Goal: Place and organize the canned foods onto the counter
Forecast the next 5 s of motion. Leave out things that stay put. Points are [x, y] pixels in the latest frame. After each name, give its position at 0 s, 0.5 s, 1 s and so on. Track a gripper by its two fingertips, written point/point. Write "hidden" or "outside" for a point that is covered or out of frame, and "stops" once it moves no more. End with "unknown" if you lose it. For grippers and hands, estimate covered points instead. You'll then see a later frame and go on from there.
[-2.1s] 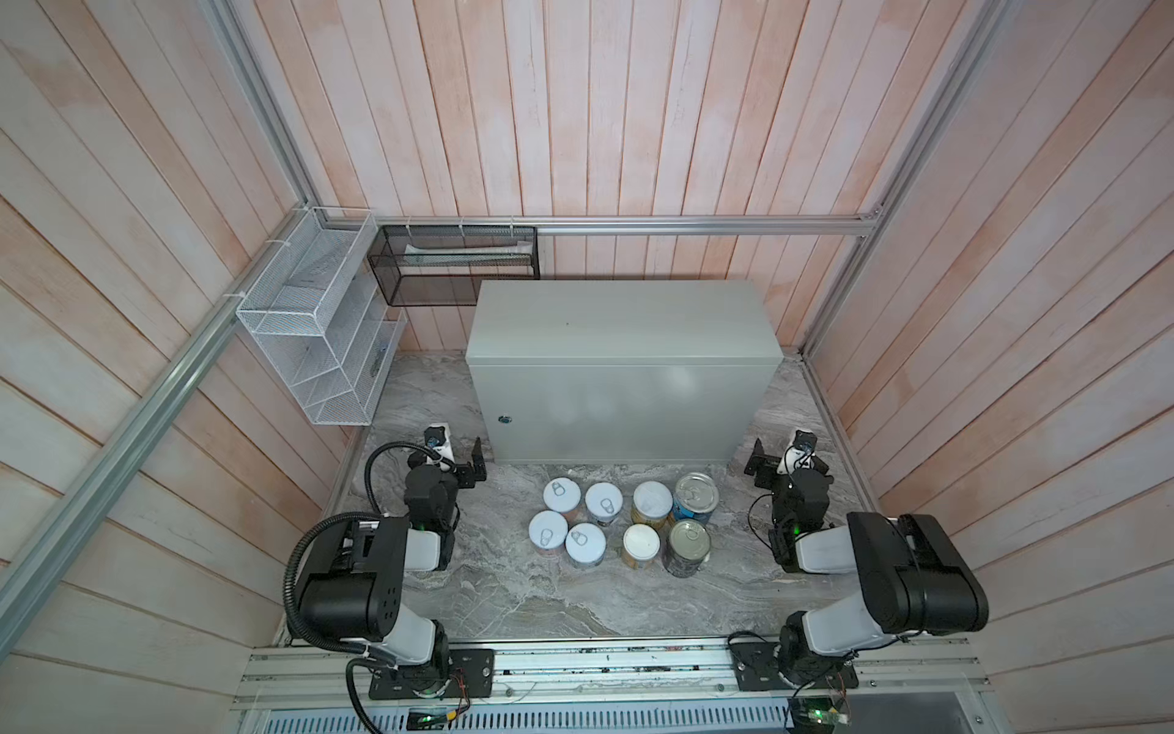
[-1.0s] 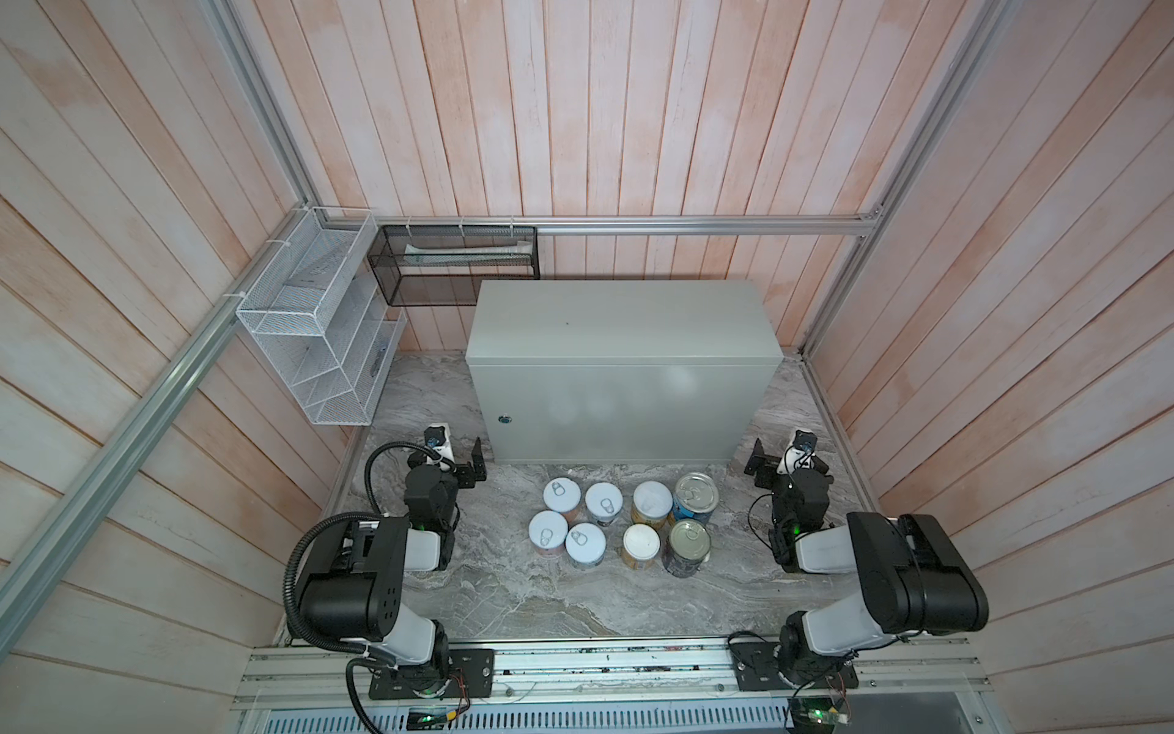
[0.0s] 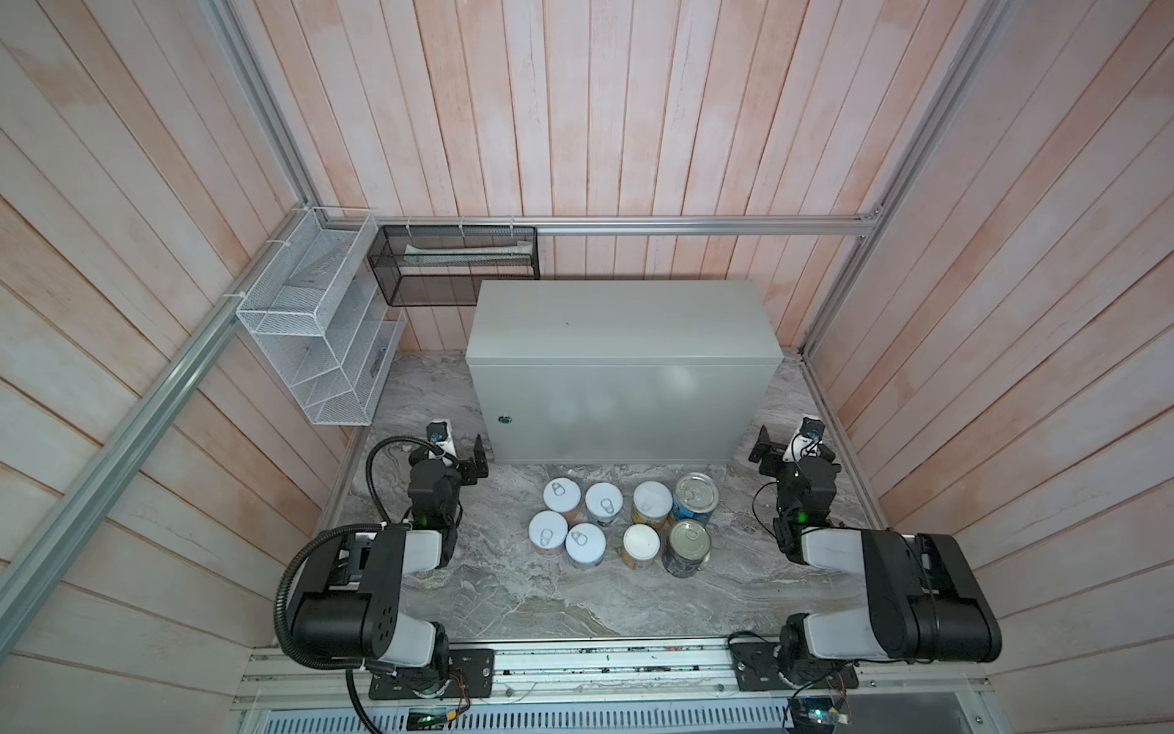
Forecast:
robot's left gripper: [433, 440]/[478, 438] [438, 438]/[485, 433] [454, 443]/[502, 437] [475, 447]/[523, 446] [492, 451]/[539, 459] [503, 454]/[549, 467] stops
robot's right gripper: [763, 428]/[811, 438] [767, 420]/[816, 433] [763, 401]/[812, 415] [710, 425]/[760, 430] [683, 478]/[730, 480] [677, 495]/[725, 495] stops

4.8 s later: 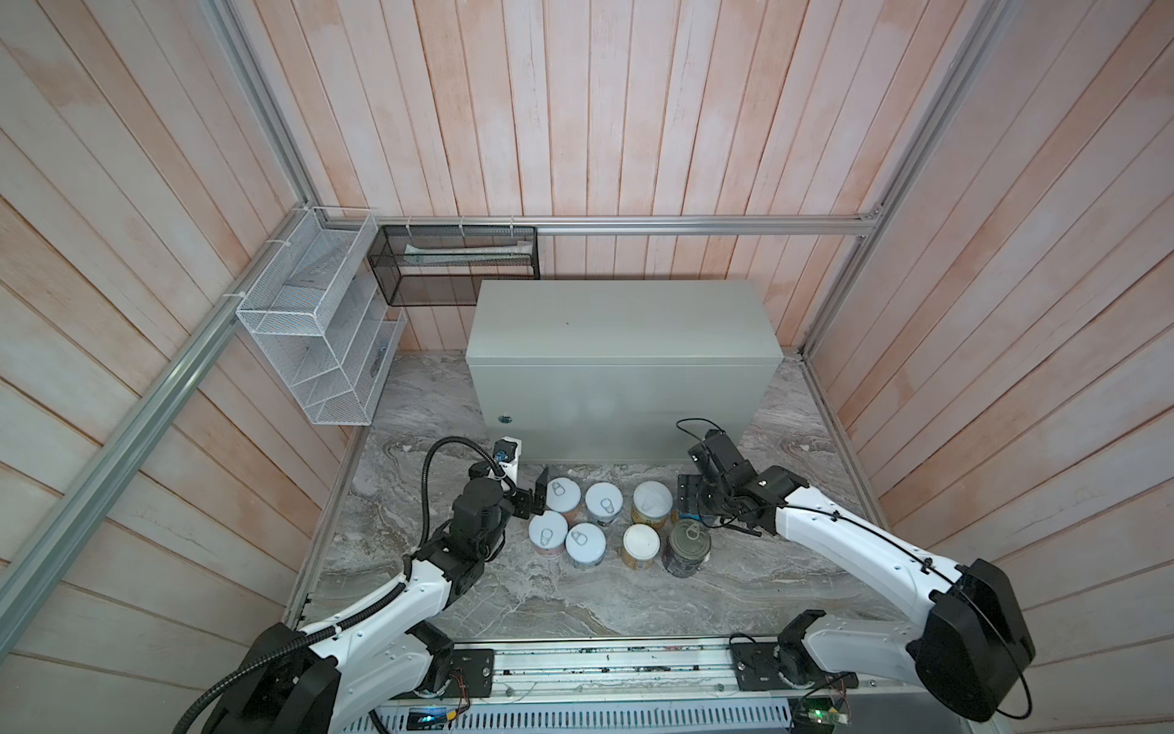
blue-label soup can: [697, 503] [701, 503] [695, 491] [690, 479] [684, 475] [673, 477] stops
robot's left gripper: [501, 458]/[546, 470] [499, 458]/[545, 470] [497, 458]/[543, 469] [510, 458]/[554, 472] [565, 461]/[602, 492] [621, 464]/[652, 507] [653, 455]/[678, 504] [664, 453]/[687, 502] [667, 455]/[690, 501] stops
robot's right gripper: [680, 492]/[722, 495] [688, 491]/[730, 493] [682, 466]/[725, 468] [679, 461]/[721, 461] [675, 456]/[715, 455] [667, 455]/[705, 454] [662, 461]/[697, 459] [664, 460]/[698, 459] [667, 454]/[699, 455] [669, 452]/[699, 453] [674, 441]/[705, 442]

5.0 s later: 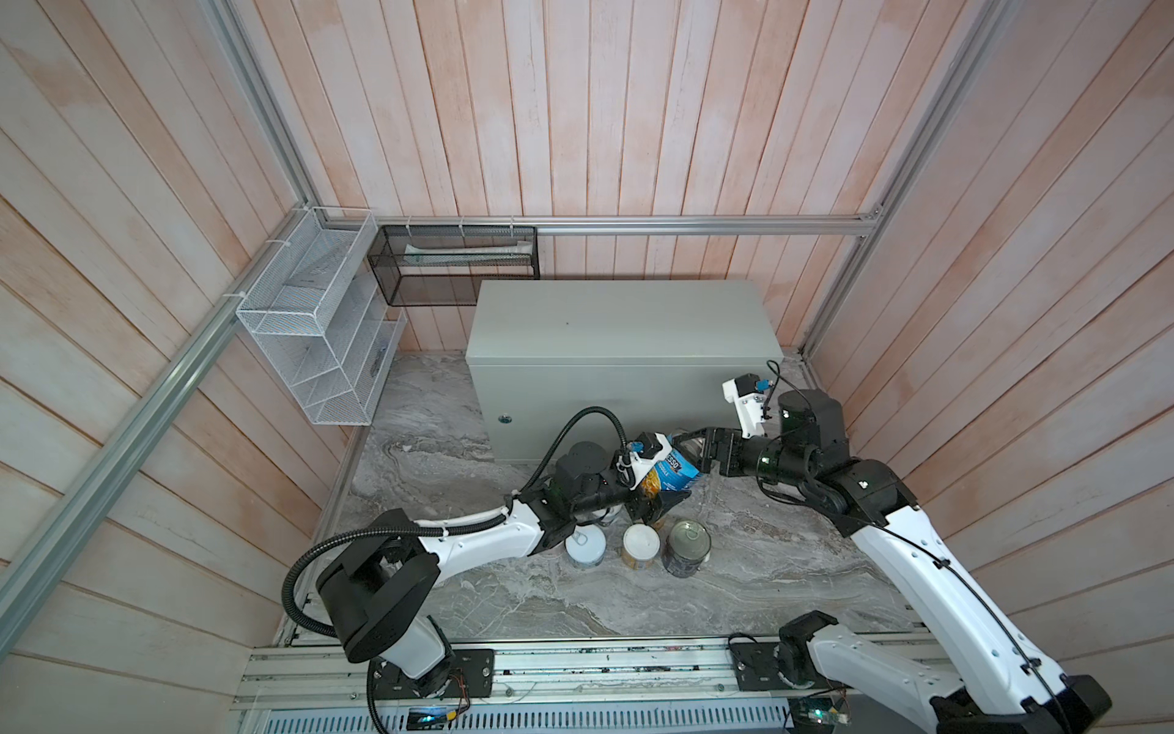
blue-label soup can: [666, 473] [655, 462] [643, 426] [608, 352] [547, 295] [522, 280] stops
robot's left gripper: [666, 454]/[689, 492] [648, 451]/[674, 489] [625, 422]/[658, 457] [592, 341]/[634, 370] [524, 291]/[567, 306] [497, 280]/[539, 288] [504, 272]/[544, 282] [498, 270]/[546, 282] [485, 272]/[537, 283] [488, 301]/[543, 310] [496, 341]/[553, 356]
robot's right gripper: [674, 441]/[705, 442] [687, 433]/[718, 430] [691, 438]/[723, 434] [694, 444]/[726, 439] [693, 445]/[727, 440] [696, 446]/[731, 441] [698, 448]/[734, 444] [698, 448]/[734, 445] [692, 446]/[728, 445] [692, 448]/[729, 448] [671, 475]/[709, 473]

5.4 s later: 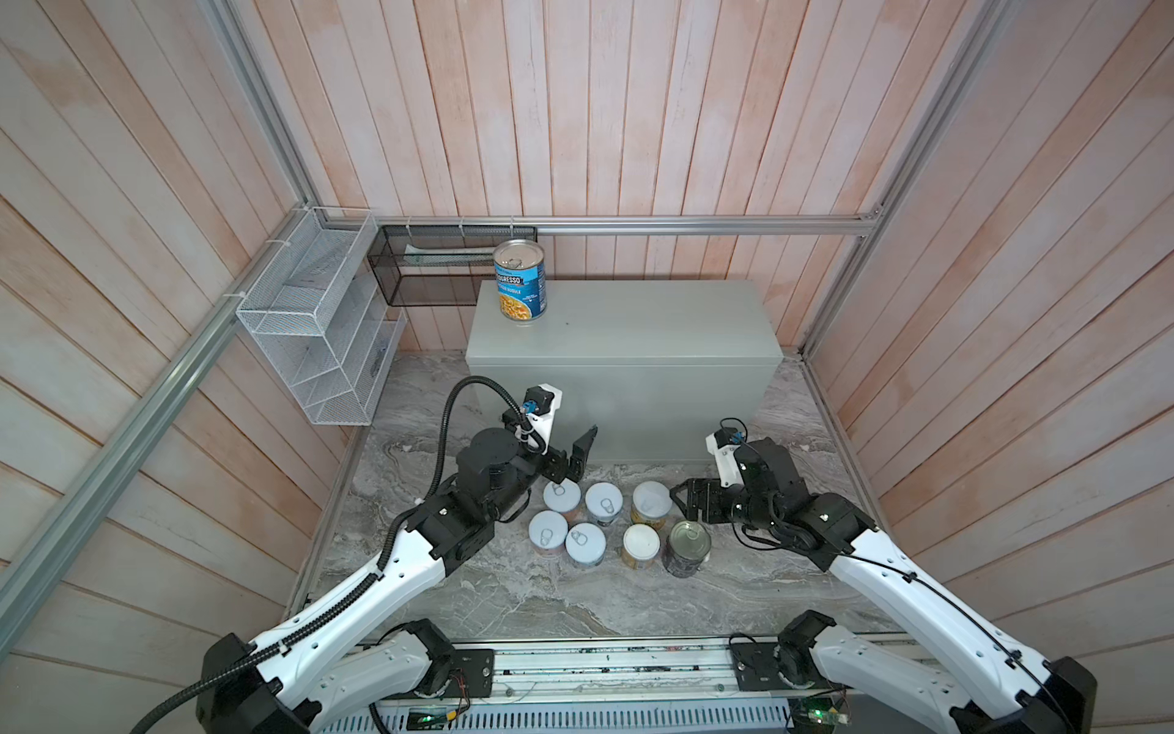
dark navy-label can: [686, 549] [686, 549] [686, 549] [686, 549] [686, 549] [685, 547] [682, 545] [682, 545] [685, 539] [690, 530] [696, 523]
robot's left gripper: [548, 406]/[595, 431] [569, 435]/[612, 464] [566, 441]/[609, 463] [564, 444]/[608, 465] [566, 450]/[609, 470] [569, 450]/[611, 472] [573, 452]/[614, 475] [577, 455]/[616, 480] [581, 457]/[620, 483] [583, 462]/[620, 490] [587, 463]/[623, 493]
robot's right gripper: [672, 493]/[708, 492] [671, 526]/[708, 526] [672, 535]/[711, 535] [667, 541]/[708, 539] [668, 541]/[708, 539] [667, 540]/[705, 538] [665, 538]/[702, 535] [667, 537]/[703, 533] [671, 530]/[707, 528] [677, 520]/[713, 518] [686, 514]/[721, 512]

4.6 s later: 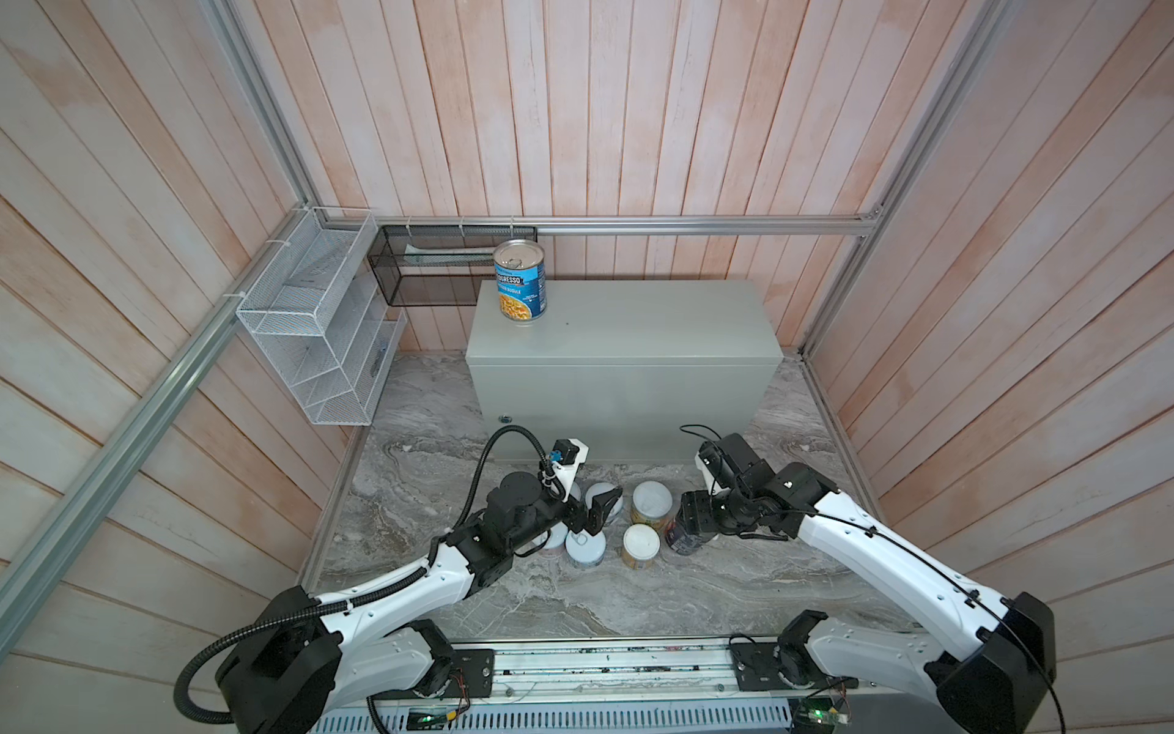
dark navy-label can: [692, 528] [697, 522] [692, 514] [684, 511] [677, 510] [672, 513] [670, 513] [671, 511] [671, 509] [671, 508] [659, 495]
robot's left gripper: [584, 462]/[621, 491] [590, 464]/[625, 496] [616, 482]/[642, 524] [632, 494]/[654, 538] [653, 491]/[672, 535] [664, 487]/[682, 531] [672, 488]/[688, 528] [678, 490]/[694, 528] [683, 494]/[696, 528] [681, 491]/[696, 523] [662, 486]/[684, 511]
robot's right gripper: [679, 518]/[716, 516] [686, 511]/[722, 510] [684, 493]/[718, 491] [676, 496]/[709, 492] [672, 498]/[702, 493] [670, 498]/[700, 493] [672, 497]/[701, 491] [672, 494]/[701, 489] [672, 491]/[700, 487] [671, 489]/[702, 483] [674, 487]/[710, 479]

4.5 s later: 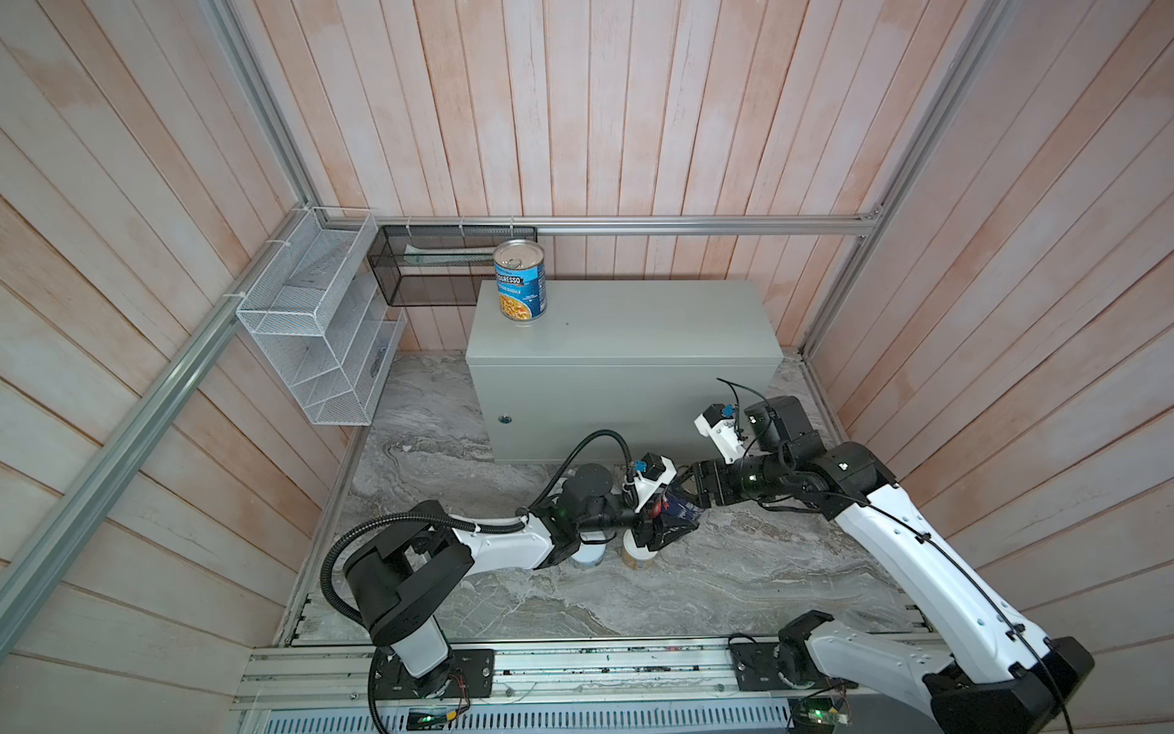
dark navy-label can: [671, 508] [659, 495] [646, 481] [633, 468] [615, 427] [598, 386] [576, 342] [540, 301] [521, 300] stops
robot's left gripper: [681, 491]/[696, 523] [662, 486]/[684, 511] [653, 473]/[677, 498] [624, 460]/[653, 483] [598, 446]/[633, 464] [588, 402]/[626, 421] [564, 340]/[605, 356] [519, 294]/[563, 305] [498, 299]/[541, 306] stops

